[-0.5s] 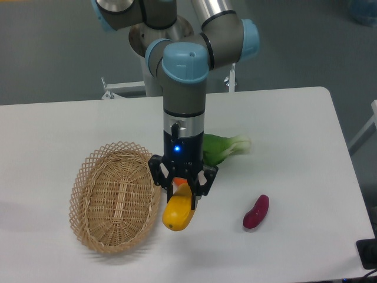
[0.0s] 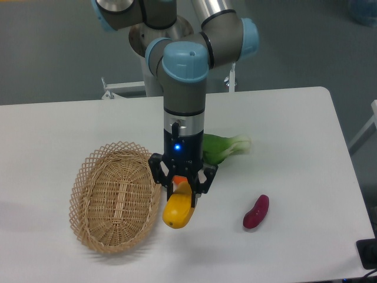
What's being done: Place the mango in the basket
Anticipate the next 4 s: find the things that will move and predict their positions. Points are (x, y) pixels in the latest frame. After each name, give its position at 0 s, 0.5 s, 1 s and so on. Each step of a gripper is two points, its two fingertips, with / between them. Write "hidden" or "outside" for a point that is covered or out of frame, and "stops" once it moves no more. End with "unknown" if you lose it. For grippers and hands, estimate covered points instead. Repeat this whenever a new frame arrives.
yellow mango: (179, 206) (158, 200) (137, 194) (122, 196) (115, 197) (110, 198) (110, 198) stops
black two-finger gripper: (169, 198)/(193, 205) (148, 193)/(171, 199) (128, 187)/(150, 192) (114, 187)/(134, 195) (106, 189)/(125, 196) (100, 189)/(121, 198) (96, 189)/(127, 200) (121, 186)/(153, 198) (139, 184)/(171, 196)

